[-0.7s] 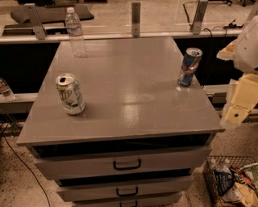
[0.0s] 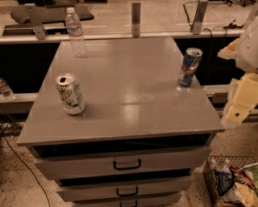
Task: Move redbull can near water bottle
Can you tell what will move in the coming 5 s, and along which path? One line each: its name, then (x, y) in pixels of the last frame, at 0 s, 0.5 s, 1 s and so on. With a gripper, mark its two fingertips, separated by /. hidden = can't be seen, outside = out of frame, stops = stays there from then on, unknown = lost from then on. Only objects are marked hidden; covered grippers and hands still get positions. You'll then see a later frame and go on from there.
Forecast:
blue and silver Red Bull can: (189, 67) (189, 67) (189, 67) (189, 67) (189, 67) (189, 67) (189, 68) (189, 66) (192, 58) (190, 50) (162, 44)
robot gripper: (227, 125)/(220, 54) (232, 109)/(233, 46) (227, 95)/(235, 42) (216, 85)/(228, 44) (204, 83)/(215, 50) (195, 82)/(202, 53) (186, 76)/(192, 55) (181, 67)/(185, 53) (183, 55)/(186, 44) (181, 48)/(185, 37) (153, 42)/(157, 31)

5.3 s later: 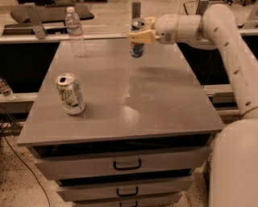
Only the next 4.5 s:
blue and silver Red Bull can: (138, 38) (117, 38) (96, 38) (92, 40) (90, 44) stops
robot gripper: (129, 36)/(133, 25) (106, 36)/(111, 26) (84, 36)/(90, 28) (81, 36)/(86, 29) (79, 40)/(84, 32) (77, 42)/(87, 31) (72, 46)/(96, 24) (85, 42)/(110, 16) (110, 38)/(131, 6) (133, 38)/(153, 1)

